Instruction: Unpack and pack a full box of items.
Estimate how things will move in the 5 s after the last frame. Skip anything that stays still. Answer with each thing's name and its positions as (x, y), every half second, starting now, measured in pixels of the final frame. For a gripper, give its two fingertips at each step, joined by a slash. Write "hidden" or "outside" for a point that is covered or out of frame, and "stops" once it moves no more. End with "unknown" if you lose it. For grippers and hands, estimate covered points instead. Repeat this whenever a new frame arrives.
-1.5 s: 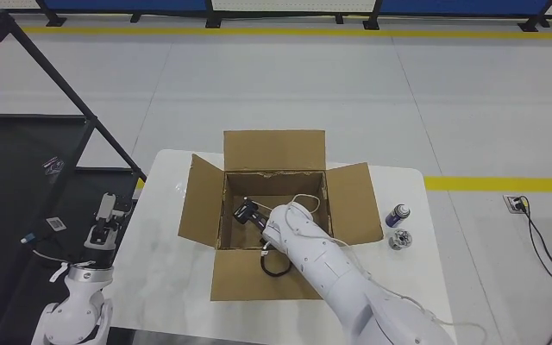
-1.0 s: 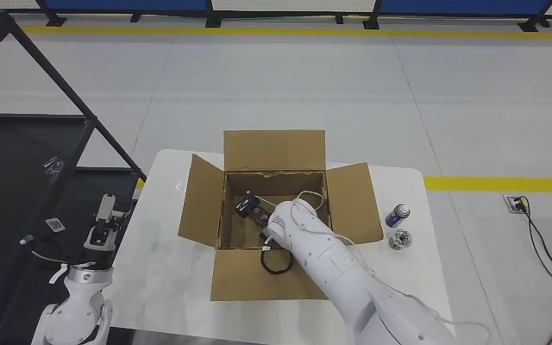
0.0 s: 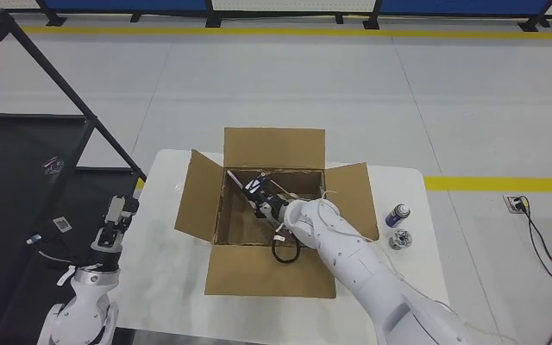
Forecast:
metal rod with black band: (252, 200) (255, 198) (257, 196) (281, 195) (391, 201) (430, 214) (422, 232) (415, 249) (412, 257) stops
robot's left gripper: (126, 197)/(118, 199) (123, 199)/(114, 201) (127, 198)/(120, 200) (132, 198)/(127, 199) (152, 195)/(151, 198) (163, 193)/(165, 197) (166, 191)/(169, 194) (163, 190)/(165, 193) (163, 190)/(165, 192) (163, 190)/(166, 193) (148, 207)/(158, 216)
robot's right gripper: (250, 200)/(251, 199) (254, 202)/(255, 201) (254, 203)/(255, 202) (265, 187)/(266, 186) (384, 188)/(386, 188) (429, 230)/(430, 231) (416, 248)/(417, 249) (411, 254)/(412, 254) (403, 252)/(420, 258) (418, 218)/(449, 226) (399, 213)/(439, 223)

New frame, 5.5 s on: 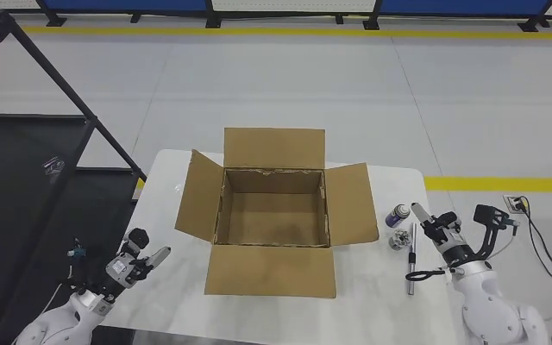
robot's left gripper: (139, 230)/(169, 250) (167, 237)/(201, 272) (179, 222)/(215, 253) (180, 214)/(218, 242) (166, 216)/(206, 242) (151, 219)/(191, 244) (135, 223)/(174, 242) (130, 223)/(167, 241) (115, 220)/(147, 233) stops
robot's right gripper: (412, 204)/(445, 216) (412, 204)/(445, 216) (412, 204)/(445, 216) (412, 204)/(445, 216) (416, 229)/(461, 239) (416, 239)/(464, 248) (401, 258)/(455, 258) (396, 253)/(448, 257) (400, 254)/(439, 257) (404, 253)/(424, 254) (405, 254)/(421, 256)

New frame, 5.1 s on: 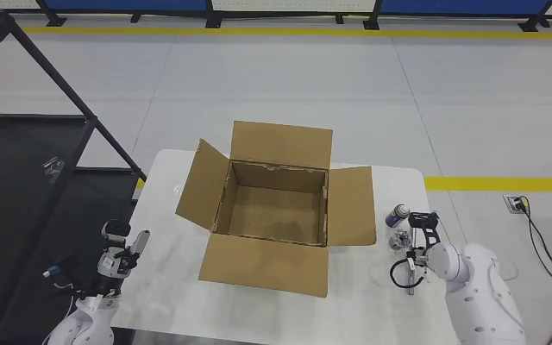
metal rod with black band: (412, 258) (421, 252) (430, 246) (418, 223) (394, 200) (326, 176) (282, 185) (273, 208) (274, 217) stops
robot's right gripper: (405, 254)/(421, 256) (407, 256)/(416, 257) (428, 241)/(430, 242) (410, 204)/(411, 204) (405, 202)/(407, 202) (349, 171)/(351, 170) (265, 184)/(266, 182) (270, 208)/(271, 207) (272, 218)/(275, 214) (268, 219)/(278, 208) (246, 198)/(261, 177)

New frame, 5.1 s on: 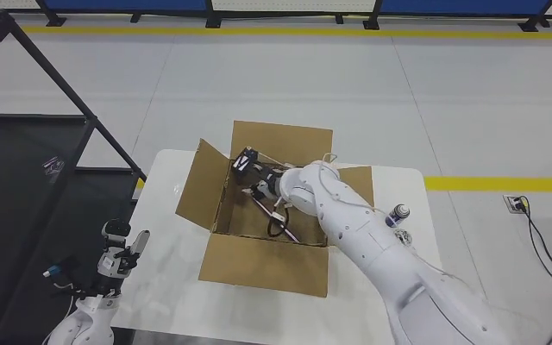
short silver cylindrical part: (400, 240) (400, 240) (400, 240) (400, 240) (400, 240) (355, 206) (312, 184) (281, 202) (278, 202) (271, 198) (265, 195)
robot's right gripper: (242, 195)/(260, 170) (287, 214)/(330, 172) (386, 240)/(442, 229) (380, 241)/(426, 240) (391, 234)/(412, 235) (408, 189)/(431, 188) (288, 182)/(306, 170) (274, 204)/(289, 196) (270, 205)/(288, 195) (261, 206)/(292, 187) (250, 198)/(284, 171)

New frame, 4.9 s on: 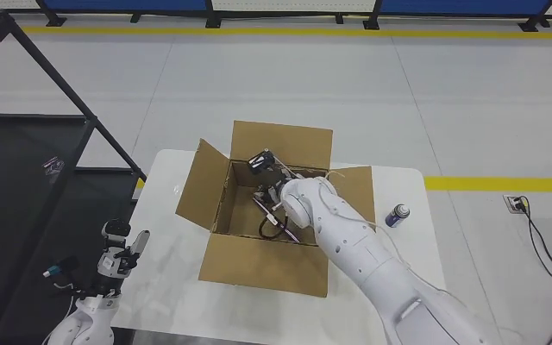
blue spray can: (398, 216) hidden (398, 216) (398, 216) (402, 202) (353, 184) (296, 191) (281, 202) stops
robot's left gripper: (115, 220)/(147, 233) (115, 220)/(147, 233) (115, 220)/(147, 233) (115, 220)/(147, 233) (115, 220)/(147, 233) (115, 220)/(147, 233) (115, 220)/(147, 233) (115, 220)/(147, 233) (115, 220)/(147, 233) (113, 220)/(145, 232) (131, 202)/(167, 219)
robot's right gripper: (253, 197)/(287, 175) (286, 198)/(330, 167) (387, 204)/(446, 198) (379, 214)/(425, 213) (390, 207)/(405, 207) (369, 154)/(385, 149) (274, 199)/(284, 190) (277, 205)/(286, 198) (273, 207)/(290, 193) (260, 200)/(296, 173) (269, 198)/(315, 166)

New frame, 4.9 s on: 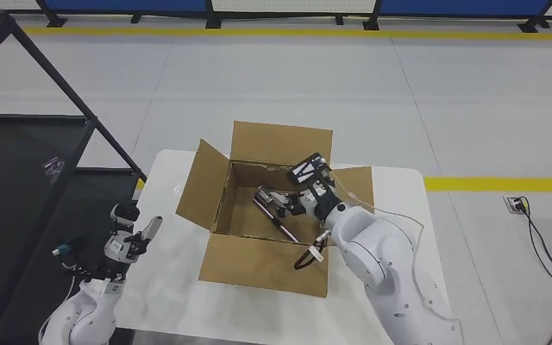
cardboard box: (273, 207) (273, 207) (275, 207) (276, 208) (274, 208) (272, 208) (272, 208) (272, 208) (272, 208) (272, 202) (273, 193)
robot's left gripper: (125, 203)/(160, 219) (144, 201)/(180, 219) (190, 197)/(220, 227) (224, 201)/(251, 235) (226, 198)/(256, 224) (222, 196)/(254, 211) (219, 193)/(251, 205) (179, 193)/(204, 210) (191, 250)/(199, 278) (215, 259)/(212, 291) (213, 240)/(202, 271)
robot's right gripper: (268, 197)/(315, 166) (278, 190)/(323, 165) (361, 179)/(394, 180) (356, 189)/(377, 197) (331, 189)/(340, 183) (290, 194)/(307, 188) (280, 198)/(304, 192) (281, 189)/(306, 179) (290, 173)/(318, 167) (323, 137)/(344, 150) (322, 139)/(336, 157)

